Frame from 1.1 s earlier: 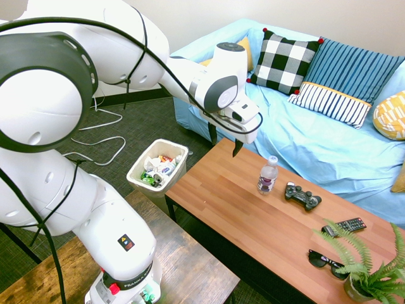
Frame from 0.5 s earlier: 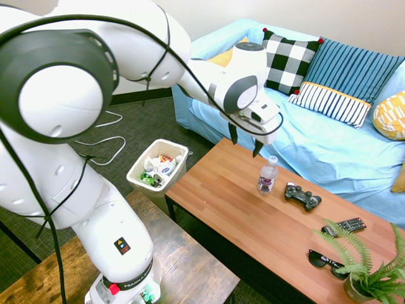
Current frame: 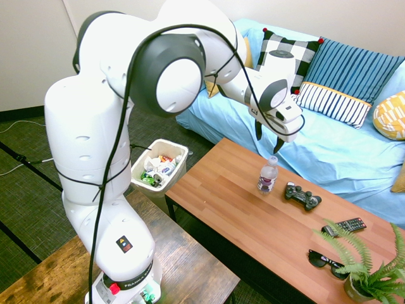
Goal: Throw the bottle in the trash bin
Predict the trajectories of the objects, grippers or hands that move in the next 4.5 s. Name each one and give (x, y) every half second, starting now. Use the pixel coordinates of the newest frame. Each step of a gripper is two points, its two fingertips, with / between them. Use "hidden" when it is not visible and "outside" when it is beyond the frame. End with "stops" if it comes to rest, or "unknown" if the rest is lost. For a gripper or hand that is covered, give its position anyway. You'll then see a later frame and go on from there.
clear plastic water bottle: (268, 176) (268, 176) (268, 176) (268, 176) (267, 173) (258, 154) (225, 122) (183, 127) (166, 140) (166, 138)
gripper: (277, 153)/(262, 141) (280, 165)/(268, 152) (279, 170)/(267, 158) (279, 172)/(267, 159) (276, 172)/(267, 162) (273, 166)/(268, 160) (229, 116)/(224, 112) (172, 119)/(167, 117) (161, 134)/(157, 132) (164, 130)/(160, 128)

